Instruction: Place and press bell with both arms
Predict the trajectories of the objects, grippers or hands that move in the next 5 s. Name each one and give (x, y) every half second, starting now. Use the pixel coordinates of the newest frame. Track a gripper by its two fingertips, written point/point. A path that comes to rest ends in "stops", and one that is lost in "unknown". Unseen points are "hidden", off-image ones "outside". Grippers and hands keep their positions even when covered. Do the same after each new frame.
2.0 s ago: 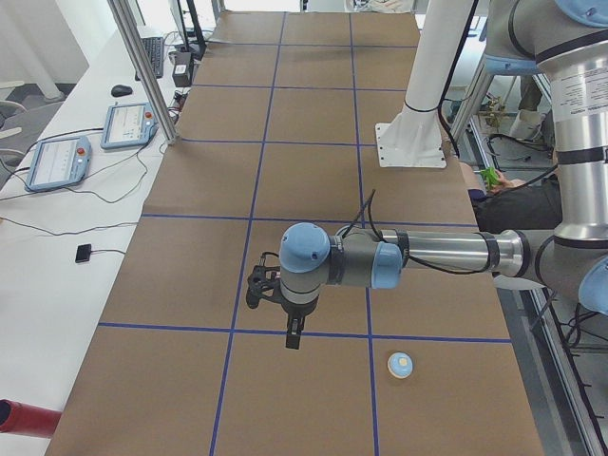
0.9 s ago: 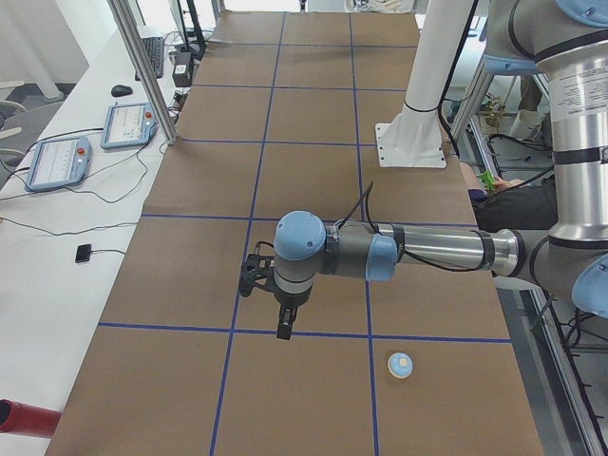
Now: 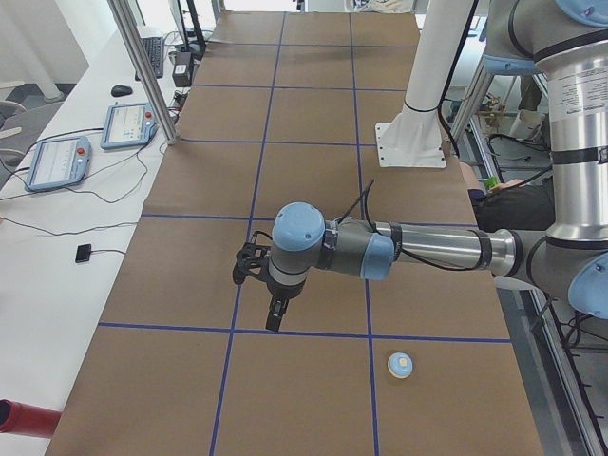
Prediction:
robot's left gripper: (273, 325)/(284, 291) (278, 325)/(290, 294) (307, 342)/(317, 311) (345, 368)/(351, 336) (365, 373)/(370, 341) (380, 374)/(385, 342) (396, 378)/(400, 347) stops
robot's right gripper: (299, 12)/(295, 5) (296, 26)/(293, 19) stops

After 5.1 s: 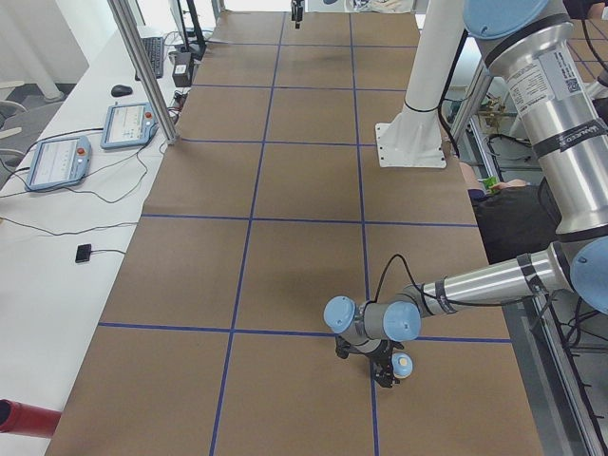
small blue and white bell: (400, 365) (400, 365) (401, 366) (392, 346) (372, 319) (325, 281) (300, 236) (275, 192) (264, 165) (269, 155) (273, 145)
robot's left gripper: (397, 381)/(401, 350) (396, 381)/(401, 351) (398, 377)/(401, 355) (393, 362)/(397, 340) (370, 330)/(375, 310) (317, 290)/(322, 272) (278, 242)/(282, 226) (260, 199)/(263, 186) (262, 164)/(262, 153) (267, 147)/(266, 137) (274, 146)/(272, 136)

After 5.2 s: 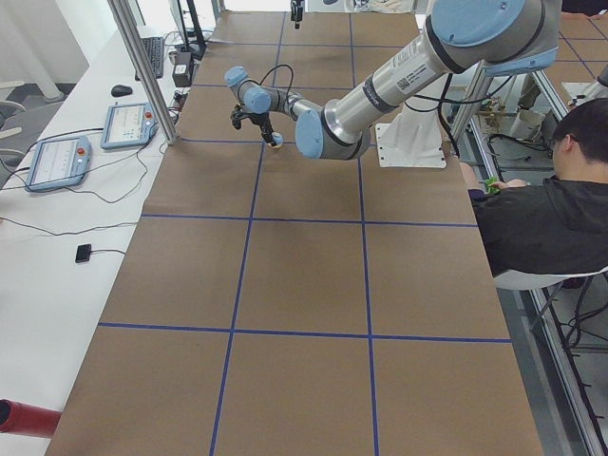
robot's left gripper: (275, 146)/(274, 136) (279, 146)/(278, 136) (280, 146)/(279, 133) (270, 142)/(269, 126) (242, 156)/(243, 138) (226, 209)/(234, 187) (232, 261)/(246, 236) (265, 322)/(278, 291) (281, 334)/(291, 300) stops
robot's right gripper: (297, 30)/(293, 22) (297, 30)/(293, 22) (297, 29)/(293, 22) (294, 29)/(291, 22) (287, 36)/(285, 29) (281, 49)/(281, 44) (279, 66)/(280, 60) (284, 88)/(285, 79) (280, 125)/(283, 113) (271, 132)/(272, 127) (267, 127)/(267, 127)

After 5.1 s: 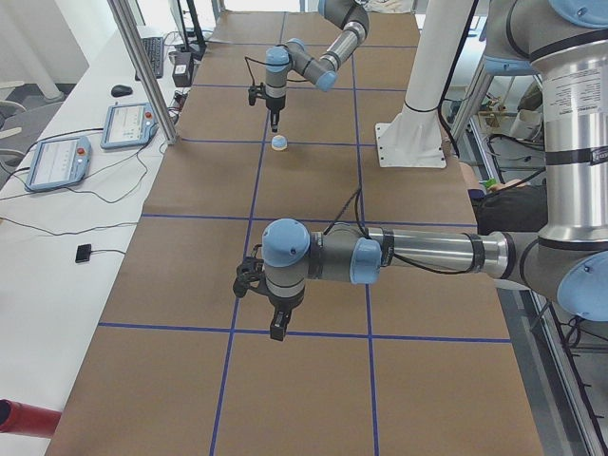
robot's left gripper: (281, 334)/(292, 300) (281, 334)/(292, 300) (281, 334)/(292, 300) (281, 334)/(292, 300) (281, 334)/(292, 300) (283, 338)/(293, 304) (284, 336)/(292, 302) (288, 342)/(295, 306) (289, 343)/(295, 307) (288, 345)/(294, 309) (288, 350)/(293, 313)
robot's right gripper: (267, 128)/(267, 128) (269, 130)/(269, 130) (271, 134)/(271, 134) (271, 134)/(271, 134) (266, 127)/(266, 127) (257, 108)/(259, 103) (257, 66)/(257, 57) (273, 28)/(269, 20) (297, 11)/(293, 4) (305, 9)/(302, 2) (305, 9)/(303, 2)

